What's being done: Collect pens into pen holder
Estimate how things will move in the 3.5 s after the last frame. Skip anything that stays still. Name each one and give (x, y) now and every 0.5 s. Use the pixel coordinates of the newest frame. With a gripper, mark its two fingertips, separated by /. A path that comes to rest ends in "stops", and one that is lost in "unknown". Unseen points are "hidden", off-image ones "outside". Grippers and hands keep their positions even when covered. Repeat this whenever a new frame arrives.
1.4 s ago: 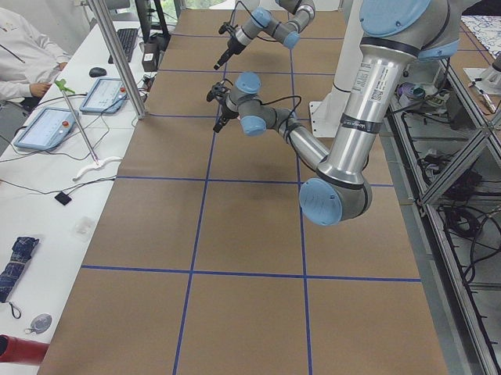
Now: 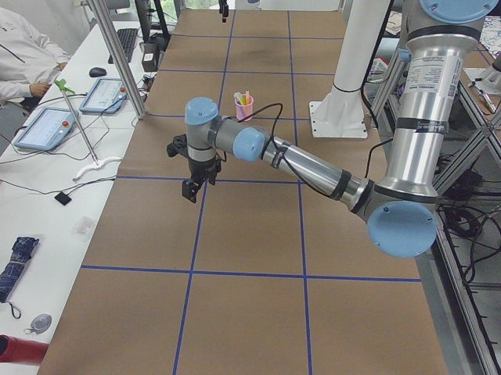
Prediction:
robot's left gripper: (194, 239)/(212, 219) (213, 288)/(225, 261) (223, 286)/(227, 257) (225, 286)/(228, 257) (224, 285)/(228, 256) (226, 286)/(230, 257) (231, 288)/(234, 259) (231, 288)/(234, 259)
robot's right gripper: (233, 14)/(229, 6) (246, 8)/outside (247, 8)/outside stops

